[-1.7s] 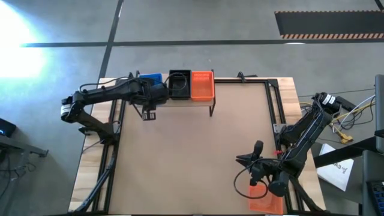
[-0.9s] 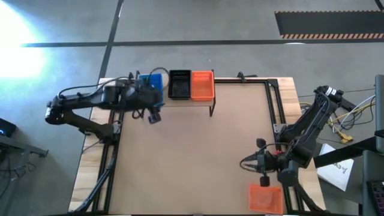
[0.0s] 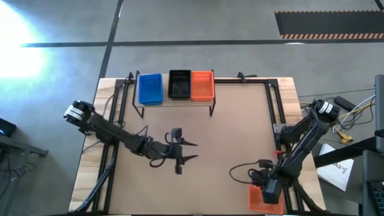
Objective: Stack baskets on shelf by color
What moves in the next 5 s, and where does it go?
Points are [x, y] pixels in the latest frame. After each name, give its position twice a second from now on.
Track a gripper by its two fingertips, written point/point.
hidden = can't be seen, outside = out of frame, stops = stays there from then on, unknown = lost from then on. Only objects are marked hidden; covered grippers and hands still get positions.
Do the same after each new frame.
orange plastic basket: [266, 199] [233, 172] [213, 152] [211, 144] [210, 142] [204, 128] [198, 107] [202, 76] [203, 80] [203, 83] [202, 85]
robot's left gripper: [197, 145]/[198, 154] [200, 149]/[200, 158] [188, 145]/[191, 153] [188, 145]/[190, 153] [190, 145]/[192, 152] [189, 148]/[191, 156] [172, 143]/[176, 150] [172, 142]/[176, 150] [172, 142]/[176, 150] [172, 142]/[176, 149] [176, 137]/[180, 144]
robot's right gripper: [260, 192]/[260, 187] [230, 164]/[230, 164] [205, 136]/[205, 134] [228, 141]/[227, 135] [225, 151]/[222, 147] [217, 147]/[217, 147] [208, 111]/[208, 111] [206, 89]/[206, 89] [206, 90]/[207, 88] [207, 98]/[207, 91] [232, 118]/[232, 116]

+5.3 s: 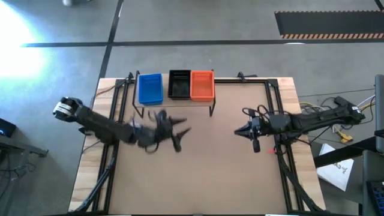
robot's left gripper: [187, 121]/[191, 128] [178, 79]/[180, 82] [175, 80]/[175, 80] [171, 81]/[171, 81] [179, 100]/[179, 100] [178, 126]/[178, 126] [176, 131]/[176, 131] [171, 128]/[171, 128] [170, 126]/[170, 126] [168, 117]/[168, 117] [157, 115]/[157, 115]
robot's right gripper: [236, 131]/[236, 130] [235, 132]/[235, 132] [233, 134]/[233, 133] [233, 134]/[233, 133] [231, 112]/[231, 111] [218, 82]/[218, 82] [211, 79]/[211, 78] [229, 96]/[230, 95] [245, 123]/[245, 123] stops

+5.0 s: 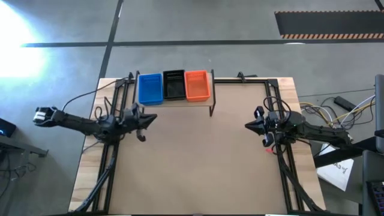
robot's left gripper: [157, 115]/[157, 115] [153, 121]/[153, 121] [153, 124]/[153, 124] [154, 125]/[154, 125] stops

